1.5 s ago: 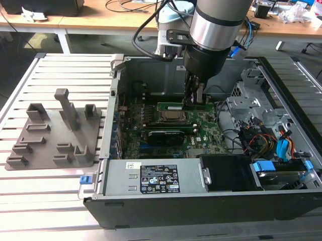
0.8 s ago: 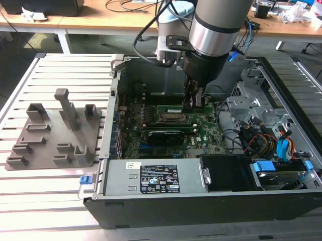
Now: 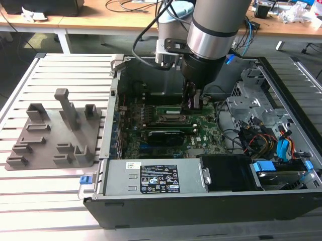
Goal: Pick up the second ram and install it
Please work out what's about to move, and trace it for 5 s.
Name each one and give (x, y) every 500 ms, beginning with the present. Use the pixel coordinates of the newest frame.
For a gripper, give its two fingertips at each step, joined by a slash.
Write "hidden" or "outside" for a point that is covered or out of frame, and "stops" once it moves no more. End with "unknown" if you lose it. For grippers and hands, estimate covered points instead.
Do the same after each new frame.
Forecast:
green RAM stick: (181, 111) (179, 108) (176, 104) (175, 105) (174, 107) (174, 109) (173, 110) (172, 112) (171, 114) (171, 117) (170, 119)
gripper: (183, 116)/(183, 117) (179, 111)/(179, 112) (176, 107)/(176, 108) (175, 109)/(175, 110) (175, 111)/(175, 112) (175, 113)/(175, 114) (174, 114)/(174, 116) (173, 117)/(173, 118) (171, 118)/(172, 119) (171, 123)/(171, 124) (171, 124)/(171, 126)

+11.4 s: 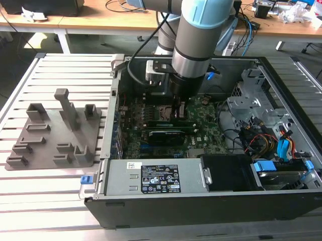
gripper: (172, 122)/(173, 125) (173, 118)/(173, 118) (174, 118)/(174, 118) (191, 119)/(191, 120) (190, 125)/(190, 125) (190, 126)/(190, 126) (186, 124)/(186, 124) (176, 124)/(176, 124) (163, 125)/(163, 125) (156, 126)/(156, 126) (156, 127)/(156, 128)

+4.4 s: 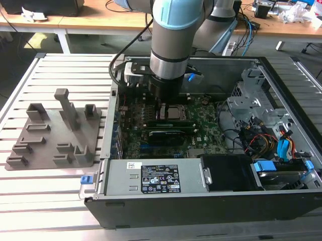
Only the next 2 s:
gripper: (157, 126)/(157, 126) (156, 127)/(156, 127) (156, 125)/(156, 126) (169, 124)/(169, 125) (172, 112)/(172, 112)

